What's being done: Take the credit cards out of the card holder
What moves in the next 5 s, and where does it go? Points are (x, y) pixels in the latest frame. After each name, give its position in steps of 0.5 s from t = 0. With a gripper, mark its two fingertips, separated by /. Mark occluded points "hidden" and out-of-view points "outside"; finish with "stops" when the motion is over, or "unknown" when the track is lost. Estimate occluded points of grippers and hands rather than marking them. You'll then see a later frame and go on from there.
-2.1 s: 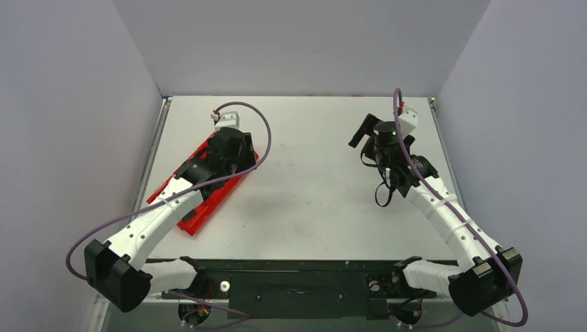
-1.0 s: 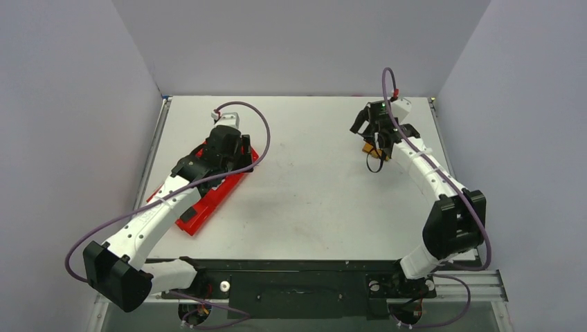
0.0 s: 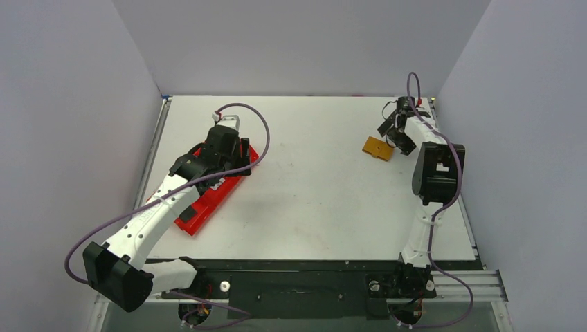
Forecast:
tan leather card holder: (378, 149) (375, 150) (363, 160) (340, 178) (314, 197) (314, 197) (312, 197) (307, 196) (291, 198) (291, 203) (290, 204)
robot's left gripper: (228, 165)/(247, 165) (228, 167)/(247, 167) (228, 167)/(247, 167) (230, 171)/(249, 169) (236, 179)/(254, 177) (249, 184)/(266, 181) (251, 183)/(268, 180) (250, 186)/(266, 183) (249, 192)/(266, 188) (246, 202)/(261, 196) (239, 196)/(254, 190)
robot's right gripper: (383, 137)/(401, 153) (382, 141)/(397, 154) (366, 146)/(380, 155) (337, 168)/(354, 171) (304, 188)/(324, 185) (329, 172)/(351, 176) (319, 193)/(334, 198) (310, 189)/(322, 192) (289, 195)/(301, 193) (294, 196)/(310, 192) (290, 199)/(299, 197)

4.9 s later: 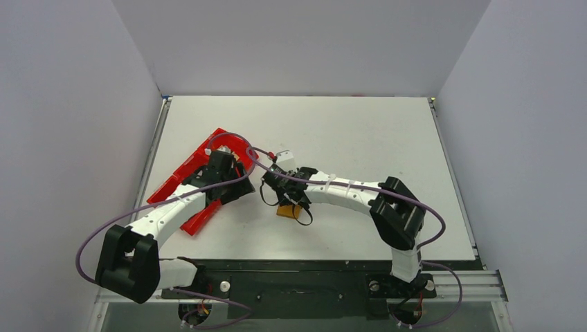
tan leather card holder: (290, 204) (290, 204) (290, 204) (290, 204) (290, 204) (291, 204) (292, 202) (293, 199) (297, 199) (299, 201) (305, 202)
robot's left gripper: (239, 196)/(253, 190) (238, 196)/(253, 189) (239, 196)/(254, 190) (241, 197)/(256, 190) (258, 206)/(269, 202) (271, 206)/(279, 204) (276, 205)/(284, 203) (271, 204)/(280, 201) (267, 198)/(277, 196) stops
robot's right gripper: (287, 198)/(297, 195) (292, 201)/(300, 198) (290, 200)/(298, 197) (291, 200)/(296, 198) (294, 198)/(296, 198) (293, 197)/(295, 197) (299, 194)/(300, 194) (302, 187)/(304, 187) (304, 184)/(306, 184) (303, 178)/(304, 178) (329, 187)/(330, 187)

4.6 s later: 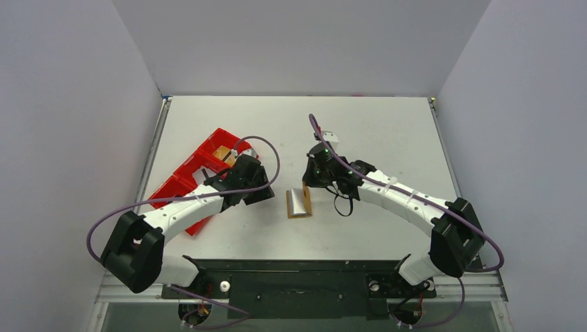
robot's left gripper: (263, 197)/(273, 194) (266, 201)/(275, 198) (279, 196)/(288, 194) (290, 193)/(293, 193) (291, 194)/(294, 193) (292, 195)/(295, 194) (293, 195)/(296, 194) (297, 195)/(300, 195) (303, 194)/(305, 194) (310, 195)/(313, 195) (314, 198)/(318, 198)
robot's right gripper: (303, 178)/(305, 179) (335, 190)/(337, 190) (336, 197)/(338, 197) (334, 194)/(336, 194) (331, 182)/(343, 184) (316, 183)/(320, 183) (319, 199)/(321, 199) (317, 198)/(319, 199) (321, 191)/(322, 192) (327, 185)/(329, 185) (324, 185)/(326, 186)

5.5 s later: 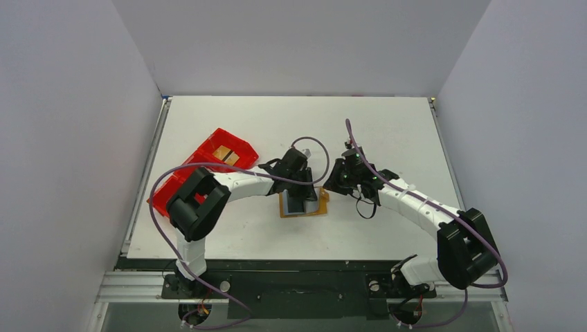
robot's left gripper: (313, 198)/(316, 198) (293, 188)/(297, 187) (283, 194)/(287, 193) (286, 200)/(290, 199) (289, 199)/(292, 198) stops
robot's right gripper: (324, 186)/(327, 187) (313, 182)/(317, 183) (299, 193)/(303, 194) (303, 198)/(307, 199) (302, 197)/(306, 198) (302, 196)/(306, 198) (303, 195)/(306, 196) stops

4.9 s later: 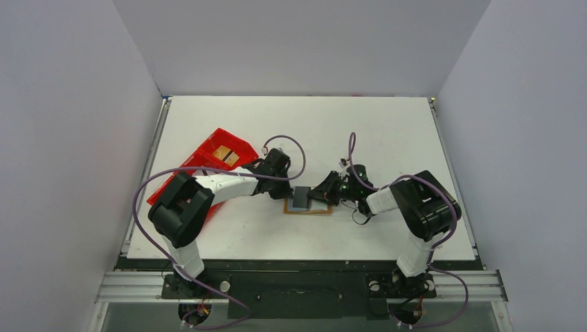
black credit card: (301, 197) (301, 196) (303, 197) (309, 198) (309, 198) (310, 197) (317, 196) (324, 196) (319, 183) (312, 172) (303, 170)
robot's left gripper: (291, 196)/(292, 196) (291, 196)/(292, 196) (291, 196)/(292, 196) (291, 196)/(292, 196) (292, 196)/(293, 196) (292, 196)/(293, 195) (293, 195)/(294, 195) (293, 195)/(294, 195) (285, 195)/(290, 194) (277, 175)/(285, 172) (283, 173)/(290, 169)
robot's right gripper: (307, 193)/(309, 195) (308, 193)/(309, 194) (310, 194)/(310, 195) (318, 196)/(318, 197) (315, 194)/(317, 196) (313, 195)/(314, 196) (320, 194)/(321, 195) (327, 194)/(328, 195) (327, 184)/(328, 185) (314, 169)/(315, 170) (296, 166)/(297, 167)

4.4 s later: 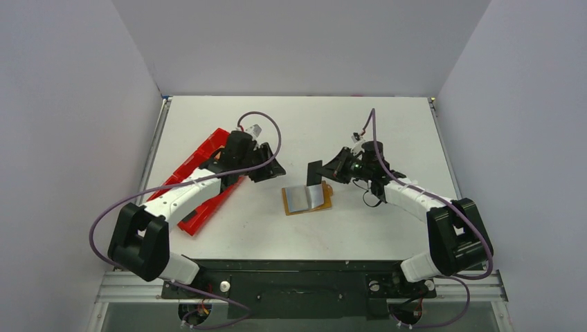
black credit card: (314, 172) (304, 170) (294, 168) (283, 169) (264, 174) (204, 185) (177, 198) (179, 204) (181, 206) stops
robot's left gripper: (276, 175)/(285, 172) (283, 175)/(290, 170) (288, 170)/(290, 168) (288, 170)/(288, 169) (267, 172)/(268, 172) (205, 183)/(206, 182) (177, 199)/(178, 198) (177, 204)/(177, 203) (181, 200)/(181, 199) (174, 208)/(176, 206) (172, 202)/(181, 194)
robot's right gripper: (317, 171)/(317, 172) (298, 166)/(298, 167) (293, 166)/(294, 166) (290, 165)/(300, 175) (300, 162)/(317, 170) (308, 171)/(329, 177) (312, 175)/(334, 179) stops

